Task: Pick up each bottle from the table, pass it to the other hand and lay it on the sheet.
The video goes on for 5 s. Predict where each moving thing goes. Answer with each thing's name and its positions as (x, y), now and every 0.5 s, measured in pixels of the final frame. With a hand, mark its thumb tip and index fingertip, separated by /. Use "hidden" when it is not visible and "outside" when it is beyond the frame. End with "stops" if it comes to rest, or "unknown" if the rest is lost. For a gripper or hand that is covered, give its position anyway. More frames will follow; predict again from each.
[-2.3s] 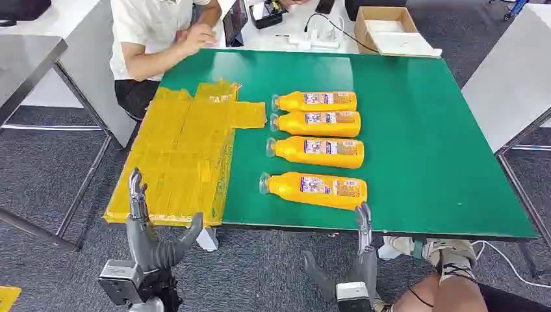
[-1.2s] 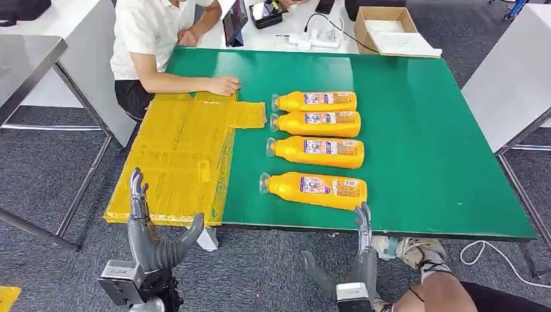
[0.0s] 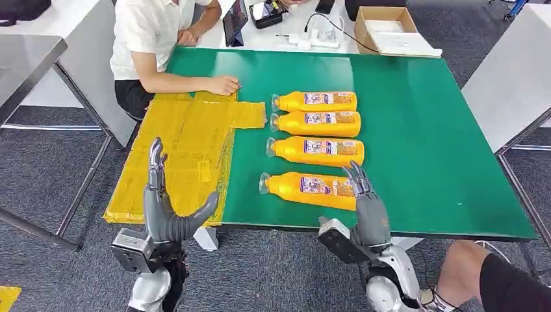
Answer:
orange detergent bottle: (315, 189) (315, 189) (315, 189) (315, 189) (315, 189) (315, 187) (314, 186) (307, 185) (314, 197) (317, 204) (301, 202)
left robot hand: (215, 193)/(158, 139) (220, 192)/(161, 135) (220, 191)/(161, 135) (221, 189)/(163, 134) (223, 187)/(166, 132) (224, 186)/(166, 130) (224, 186)/(167, 130) (221, 188)/(169, 136) (237, 205)/(193, 153) (251, 219)/(216, 169) (260, 228)/(235, 180)
right robot hand: (322, 220)/(345, 167) (325, 214)/(343, 161) (331, 211)/(351, 168) (329, 208)/(344, 168) (326, 206)/(337, 168) (328, 204)/(343, 165) (331, 203)/(342, 166) (334, 208)/(336, 177) (330, 230)/(343, 194) (325, 245)/(345, 208) (310, 244)/(329, 207)

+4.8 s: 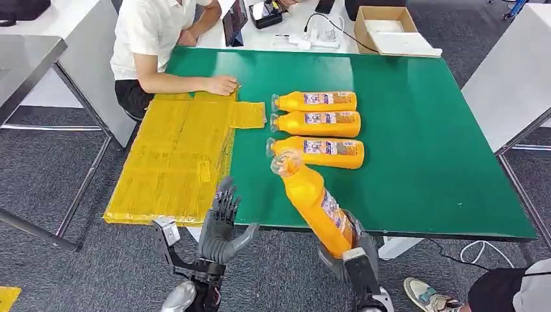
orange detergent bottle: (315, 205) (281, 198) (266, 200) (252, 202) (242, 201) (237, 197) (191, 167) (177, 161) (181, 162) (190, 174) (198, 175)
white and black handheld scanner: hidden hidden hidden hidden hidden hidden hidden (501, 172) (491, 169) (505, 172) (530, 177)
left robot hand: (256, 225)/(228, 178) (265, 232)/(245, 184) (261, 222)/(248, 181) (257, 211)/(250, 178) (254, 203)/(249, 176) (253, 199)/(242, 174) (221, 172)/(181, 155) (202, 166)/(168, 145) (194, 180)/(190, 140) (207, 186)/(205, 156) (219, 190)/(218, 157)
right robot hand: (321, 247)/(342, 211) (293, 240)/(311, 202) (281, 241)/(298, 201) (270, 242)/(285, 201) (262, 244)/(279, 200) (261, 250)/(282, 198) (293, 242)/(322, 186) (323, 238)/(345, 178) (332, 231)/(355, 175) (306, 231)/(319, 174) (300, 233)/(313, 178)
human hand on the right: outside outside outside outside outside outside outside (480, 119)/(464, 132) (463, 125)/(448, 139) (468, 133)/(456, 147) (488, 140)/(478, 155)

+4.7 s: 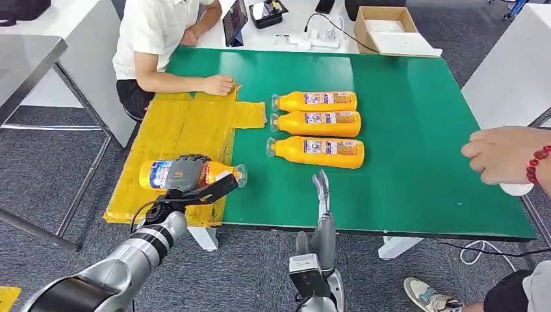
orange detergent bottle: (191, 175) (203, 176) (209, 179) (209, 181) (210, 180) (211, 180) (209, 154) (207, 112) (205, 85) stops
orange detergent bottle: (317, 152) (317, 152) (317, 152) (317, 152) (323, 158) (325, 178) (324, 189) stops
white and black handheld scanner: (517, 173) (539, 179) hidden hidden hidden hidden hidden hidden (545, 106) (537, 113) (536, 117)
left robot hand: (208, 188)/(207, 157) (226, 191)/(226, 157) (245, 191)/(236, 155) (234, 177)/(227, 144) (220, 171)/(209, 133) (217, 184)/(184, 136) (223, 195)/(177, 142) (233, 200)/(185, 144) (242, 203)/(196, 144) (250, 204)/(207, 143) (254, 205)/(213, 143)
right robot hand: (301, 233)/(314, 176) (299, 234)/(312, 179) (299, 232)/(311, 180) (295, 240)/(308, 185) (291, 245)/(313, 191) (296, 244)/(329, 193) (311, 235)/(345, 187) (329, 223)/(361, 177) (337, 212)/(367, 167) (333, 204)/(358, 163) (332, 200)/(353, 166)
human hand on the left: (229, 78)/(234, 84) (232, 81)/(237, 87) (232, 81)/(237, 87) (248, 90)/(257, 98) (277, 128)/(287, 137) (288, 163)/(296, 175) (269, 147)/(279, 159) (242, 106)/(254, 115) (221, 92)/(231, 99) (214, 109)/(219, 116) (212, 117)/(216, 123)
middle human hand: (184, 32)/(182, 40) (187, 36)/(184, 45) (186, 35)/(184, 44) (185, 35)/(184, 44) (187, 38)/(191, 46) stops
human hand on the right: (474, 136)/(463, 151) (498, 143)/(487, 159) (527, 122)/(516, 138) outside outside outside outside outside (547, 110)/(528, 93) (537, 125)/(514, 107) (532, 130)/(515, 115)

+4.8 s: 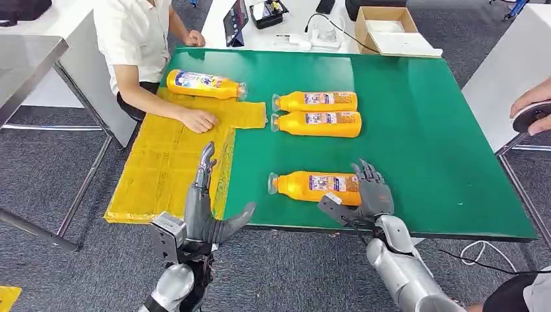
orange detergent bottle: (324, 187) (323, 184) (323, 182) (316, 181) (297, 184) (279, 188) (256, 191) (241, 195) (239, 193) (244, 193) (247, 193)
white and black handheld scanner: (534, 117) (539, 117) (544, 117) (548, 117) hidden hidden hidden hidden hidden hidden hidden
left robot hand: (253, 204)/(212, 143) (255, 205)/(215, 143) (257, 206)/(218, 144) (256, 208)/(220, 148) (250, 214)/(219, 157) (244, 219)/(217, 166) (252, 209)/(222, 178) (247, 207)/(221, 175) (246, 207)/(224, 161) (247, 207)/(227, 164) (254, 211)/(235, 162)
right robot hand: (331, 201)/(353, 165) (333, 200)/(353, 167) (336, 199)/(354, 170) (331, 203)/(347, 175) (313, 214)/(329, 182) (296, 225)/(312, 190) (275, 228)/(289, 190) (262, 231)/(275, 191) (257, 231)/(270, 192) stops
middle human hand: (189, 36)/(195, 44) (189, 38)/(194, 46) (189, 40)/(193, 47) (188, 41)/(193, 48) (188, 41)/(193, 47) (188, 40)/(194, 47) (188, 38)/(194, 46) (172, 45)/(168, 56) (174, 53)/(170, 62) stops
human hand on the right: (529, 131)/(511, 115) (536, 129)/(520, 115) (542, 127)/(528, 115) (546, 126)/(533, 116) outside outside outside outside outside outside outside

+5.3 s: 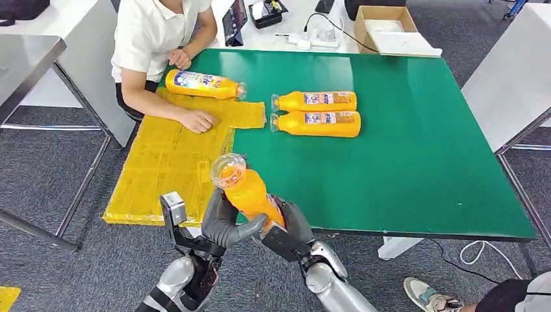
orange detergent bottle: (249, 194) (249, 197) (245, 197) (246, 195) (245, 192) (205, 159) (189, 149) (183, 147) (191, 158) (200, 169) (205, 174)
orange detergent bottle: (317, 123) (317, 123) (317, 123) (317, 123) (317, 123) (317, 123) (317, 123) (317, 123) (317, 123) (317, 123) (318, 134)
left robot hand: (264, 217)/(244, 156) (263, 216)/(250, 162) (257, 212)/(258, 174) (262, 212)/(256, 175) (260, 209)/(254, 173) (225, 174)/(194, 143) (211, 163)/(186, 130) (208, 161)/(189, 124) (221, 173)/(210, 132) (233, 184)/(231, 139) (239, 186)/(234, 139)
right robot hand: (257, 234)/(270, 195) (257, 234)/(272, 196) (254, 234)/(270, 195) (250, 234)/(262, 177) (248, 231)/(258, 172) (256, 215)/(292, 157) (291, 218)/(321, 152) (308, 220)/(333, 150) (298, 223)/(317, 154) (288, 226)/(301, 157) (286, 229)/(298, 161)
human hand on the left: (211, 116)/(216, 122) (210, 116)/(215, 122) (210, 116)/(215, 122) (211, 116)/(216, 122) (210, 116)/(215, 121) (210, 115)/(215, 120) (208, 114)/(214, 119) (208, 113)/(214, 118) (209, 113)/(214, 118) (210, 114)/(215, 119) (224, 124)/(230, 131)
human hand on the right: outside outside outside outside outside outside outside (480, 135)/(470, 152) (500, 121)/(489, 139) (520, 107)/(508, 126) (532, 99)/(519, 118)

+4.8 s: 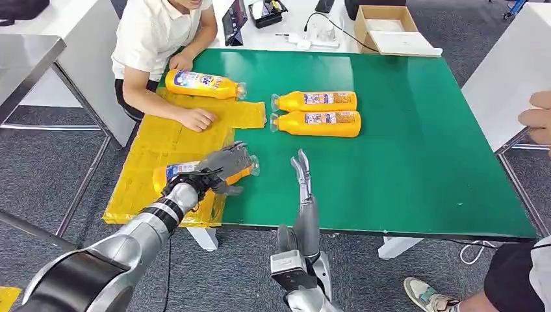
orange detergent bottle: (205, 175) (206, 173) (207, 172) (204, 151) (202, 130) (201, 113) stops
orange detergent bottle: (317, 123) (320, 151) (323, 178) (322, 180) (321, 182) (320, 183) (320, 182) (320, 181) (323, 178) (326, 173) (316, 168)
white and black handheld scanner: hidden hidden hidden hidden hidden (539, 118) (519, 122) (502, 129) (501, 121) (521, 116) (548, 118)
left robot hand: (241, 190)/(244, 143) (237, 180)/(220, 134) (232, 170)/(195, 124) (229, 176)/(190, 130) (226, 181)/(184, 135) (226, 186)/(183, 139) (236, 185)/(196, 135) (245, 188)/(210, 138) (250, 190)/(219, 138) (251, 194)/(223, 142) (249, 205)/(227, 156)
right robot hand: (282, 228)/(292, 159) (293, 231)/(308, 165) (305, 235)/(324, 172) (316, 227)/(338, 172) (328, 219)/(353, 172) (336, 210)/(364, 169) (332, 198)/(357, 157) (331, 194)/(356, 161) (339, 194)/(359, 166) (343, 200)/(361, 171) (330, 209)/(348, 175)
human hand on the left: (210, 114)/(215, 119) (245, 139)/(251, 148) (280, 164)/(288, 178) (254, 143)/(263, 153) (228, 121)/(238, 128) (200, 114)/(210, 119) (176, 153)/(176, 163) stops
middle human hand: (173, 59)/(171, 69) outside outside outside outside (174, 53)/(172, 62) (178, 13)/(175, 19) (181, 2)/(175, 3) stops
human hand on the right: (532, 99)/(519, 118) outside outside outside outside (542, 128)/(512, 108) (517, 139)/(484, 120) (498, 142)/(477, 129) (498, 131)/(477, 124) (518, 129)/(500, 119) (546, 138)/(534, 119)

